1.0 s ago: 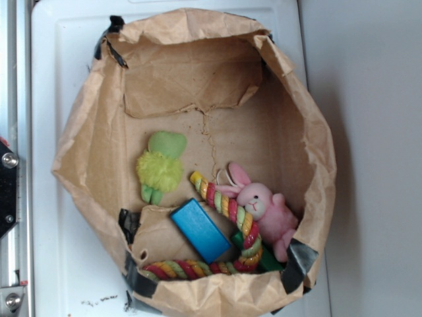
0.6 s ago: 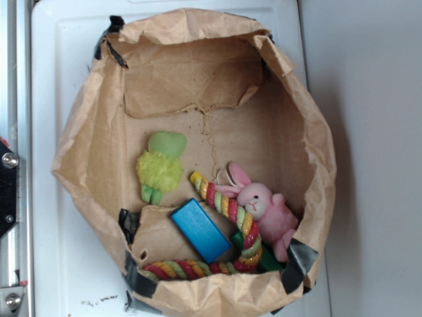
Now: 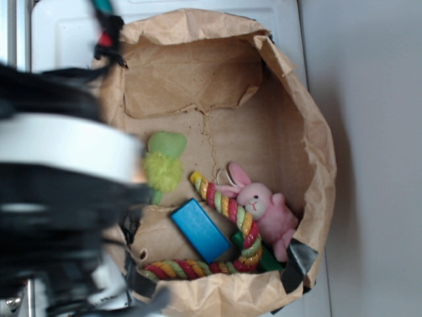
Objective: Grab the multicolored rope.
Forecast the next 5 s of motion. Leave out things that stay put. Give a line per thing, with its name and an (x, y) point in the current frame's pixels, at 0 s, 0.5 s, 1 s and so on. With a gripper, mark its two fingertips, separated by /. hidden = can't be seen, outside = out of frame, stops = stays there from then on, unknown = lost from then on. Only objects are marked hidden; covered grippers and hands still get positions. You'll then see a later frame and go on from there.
black robot gripper: (82, 241)/(89, 165) (174, 233)/(180, 147) (208, 219)/(216, 135) (202, 198)/(213, 117) (201, 186)/(218, 109) (196, 210)/(209, 135) (204, 243)/(220, 171) (189, 240)/(211, 168) (175, 236)/(201, 165) (199, 234)/(226, 171) (213, 236)/(239, 178)

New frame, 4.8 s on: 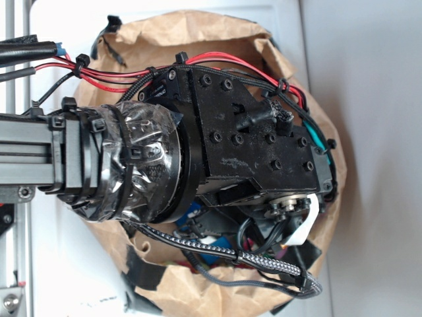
multicolored twisted rope: (223, 238) (223, 239) (221, 239) (220, 240) (221, 242) (224, 240) (226, 236) (222, 243) (228, 233) (218, 206) (204, 185)
black robot gripper: (214, 232)/(241, 175) (212, 241)/(237, 183) (198, 243)/(223, 185) (200, 249)/(222, 191) (204, 252)/(224, 195) (221, 245)/(238, 195) (229, 230)/(239, 203) (215, 236)/(225, 213) (219, 230)/(227, 207) (216, 199)/(223, 175) (210, 172)/(216, 147)

